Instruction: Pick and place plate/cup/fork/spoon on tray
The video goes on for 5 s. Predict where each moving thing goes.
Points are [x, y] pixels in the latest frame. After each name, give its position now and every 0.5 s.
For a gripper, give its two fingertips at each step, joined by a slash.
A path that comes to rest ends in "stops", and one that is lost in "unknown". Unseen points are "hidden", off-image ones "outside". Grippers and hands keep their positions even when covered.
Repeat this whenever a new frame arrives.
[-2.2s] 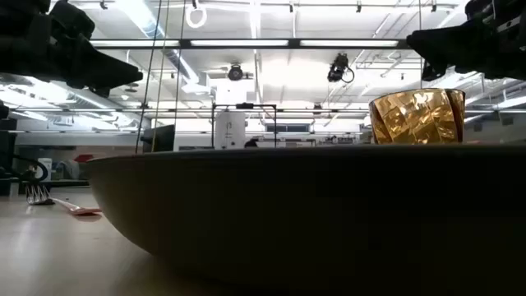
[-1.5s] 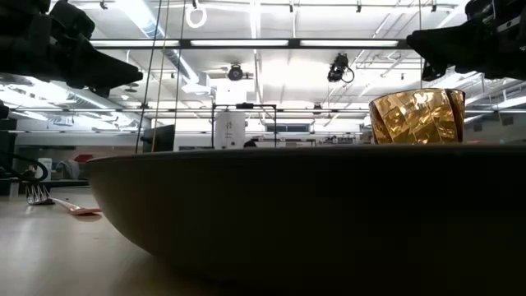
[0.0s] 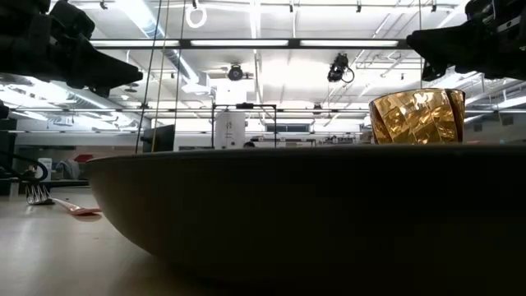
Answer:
robot's left gripper: [142, 75]/[138, 71] [143, 32]/[139, 23] [142, 26]/[138, 16] [160, 59]/[158, 49] [177, 63]/[174, 52] [222, 55]/[221, 42] [301, 51]/[304, 37] [351, 80]/[368, 59] [360, 86]/[382, 65] [357, 100]/[383, 78] [363, 101]/[390, 86]
robot's right gripper: [417, 46]/[412, 50] [420, 33]/[414, 37] [421, 22]/[415, 29] [435, 8]/[427, 16] [435, 6]/[427, 14] [427, 26]/[420, 34] [423, 48]/[417, 55] [432, 50]/[425, 57] [437, 46]/[430, 52] [438, 44]/[430, 51] [436, 40]/[429, 46]

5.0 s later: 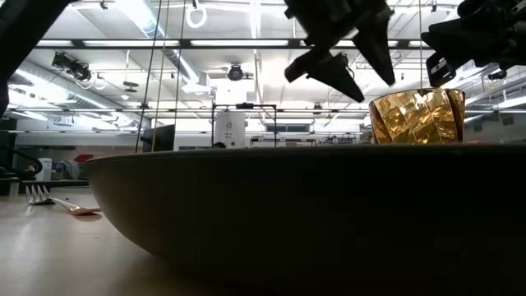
faceted gold cup: [418, 151] [418, 151] [408, 151] [404, 150] [402, 149] [410, 141] [391, 122] [359, 135] [344, 153] [339, 163] [340, 164]
robot's left gripper: [363, 101]/[390, 86] [360, 113]/[387, 100] [359, 133]/[385, 123] [368, 130]/[382, 125] [372, 128]/[374, 128] [376, 127]/[376, 127] [365, 102]/[365, 102] [334, 120]/[335, 120] [320, 148]/[321, 148] [321, 148]/[322, 147] [320, 148]/[326, 147]
robot's right gripper: [436, 40]/[429, 46] [437, 42]/[430, 48] [437, 41]/[430, 47] [436, 41]/[429, 48] [436, 41]/[429, 48] [436, 41]/[429, 48] [435, 39]/[428, 45] [431, 40]/[425, 46] [425, 45]/[420, 51] stops

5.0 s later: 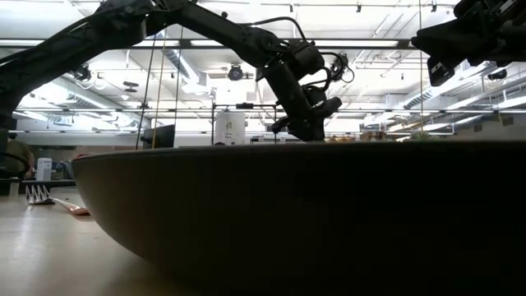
faceted gold cup: [340, 164] [338, 164] [337, 164] [339, 164] [348, 164] [353, 164] stops
robot's left gripper: [320, 148]/[326, 147] [323, 134]/[333, 132] [305, 135]/[315, 132] [316, 158]/[327, 158] [330, 166]/[341, 167] [334, 161]/[345, 162] [325, 156]/[334, 154] [321, 133]/[330, 128] [268, 120]/[266, 125] [258, 110]/[253, 118] [256, 53]/[253, 54]

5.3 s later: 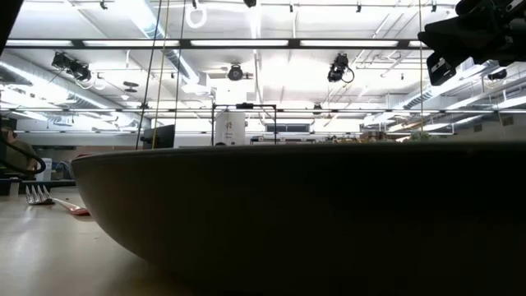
dark round plate: [328, 215] [328, 215] [328, 215] [328, 215] [328, 215] [328, 215] [328, 215] [326, 215] [320, 215] [284, 196] [337, 72]
robot's left gripper: [251, 7]/[250, 5] [244, 45]/[242, 48] [196, 102]/[196, 98] [165, 155]/[176, 140] [170, 164]/[186, 151] [174, 175]/[192, 161] [172, 188]/[190, 175] [171, 197]/[189, 185] [176, 194]/[185, 188] [186, 191]/[186, 191] [234, 141]/[234, 141]

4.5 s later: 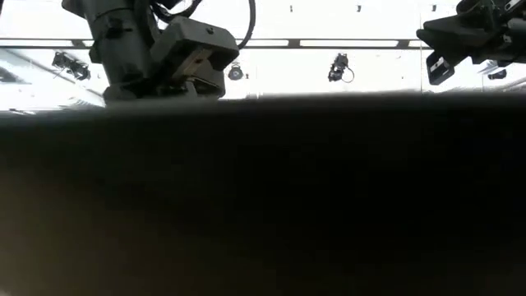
dark round plate: [284, 196] [337, 72] [348, 113] [330, 147] [311, 180] [324, 181] [324, 181] [332, 181] [336, 181] stops
robot's left gripper: [186, 191]/[186, 191] [234, 141]/[234, 141] [266, 135]/[267, 134] [246, 158]/[247, 158] [251, 178]/[253, 177] [256, 161]/[264, 156] [239, 182]/[245, 180] [208, 175]/[214, 172] [182, 161]/[191, 157] [167, 150]/[180, 147] [94, 153]/[114, 150]
robot's right gripper: [431, 37]/[424, 43] [430, 35]/[424, 42] [428, 33]/[422, 40] [427, 30]/[421, 36] [428, 29]/[422, 35] [428, 29]/[422, 36] [428, 28]/[422, 35] [428, 28]/[422, 35] [433, 22]/[426, 29] [440, 8]/[432, 15] [450, 6]/[441, 13]

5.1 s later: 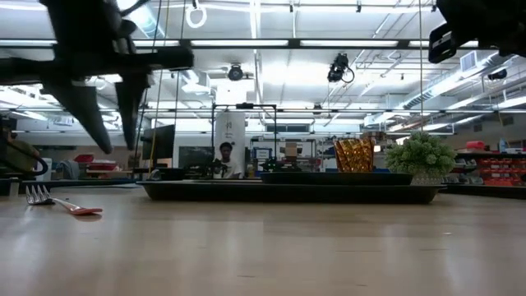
metal fork with pink handle: [63, 202] [63, 202] [63, 202] [63, 202] [63, 202] [68, 205] [68, 206] [56, 200] [39, 185] [113, 142] [205, 169]
robot's left gripper: [108, 154]/[127, 151] [59, 169]/[81, 168] [5, 185]/[53, 189] [29, 196]/[76, 200] [37, 220]/[82, 220] [49, 215]/[77, 215] [54, 215]/[57, 215] [33, 203]/[35, 203] [19, 187]/[22, 188] [116, 143]/[119, 143] [209, 159]/[211, 159]
robot's right gripper: [455, 4]/[445, 11] [464, 0]/[453, 7] outside/[453, 3] outside/[457, 1] outside stops

